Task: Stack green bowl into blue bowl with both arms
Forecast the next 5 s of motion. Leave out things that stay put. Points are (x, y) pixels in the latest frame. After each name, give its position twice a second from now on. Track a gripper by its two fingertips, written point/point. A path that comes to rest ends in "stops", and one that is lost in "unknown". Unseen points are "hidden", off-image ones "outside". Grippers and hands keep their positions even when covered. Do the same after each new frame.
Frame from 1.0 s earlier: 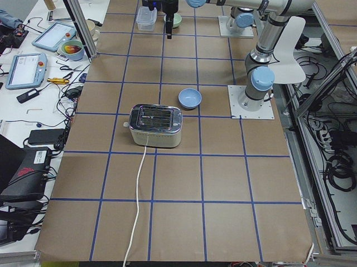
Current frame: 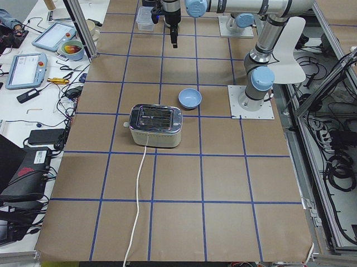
blue bowl: (190, 98) (190, 98) (190, 98) (189, 98) (187, 98) (174, 79) (164, 66) (157, 57) (156, 51) stops
right gripper: (175, 48)/(175, 45) (181, 68)/(180, 65) (187, 87)/(186, 84) (188, 92)/(187, 90) (186, 92)/(186, 90) (174, 73)/(174, 71) (164, 60)/(164, 58) (157, 51)/(157, 48) (156, 45)/(156, 43) (149, 47)/(149, 44) (148, 53)/(147, 50)
left gripper: outside outside outside outside (173, 19)/(173, 16) (173, 18)/(173, 15) (172, 16)/(172, 14) (170, 13)/(170, 11) (166, 13)/(166, 11) (160, 18)/(160, 16) (157, 26)/(157, 24)

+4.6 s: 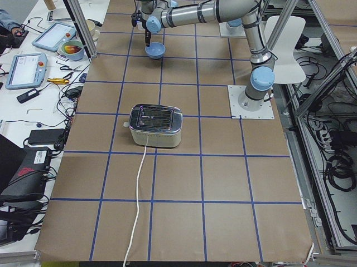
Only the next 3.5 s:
right gripper: (148, 47)/(148, 44) (148, 54)/(147, 51) (147, 62)/(147, 58) (155, 56)/(154, 53) (161, 52)/(160, 49) stops
left gripper: (159, 19)/(159, 17) (157, 27)/(157, 25) (155, 35)/(155, 33) (154, 39)/(154, 36) (153, 42)/(153, 39) outside outside outside

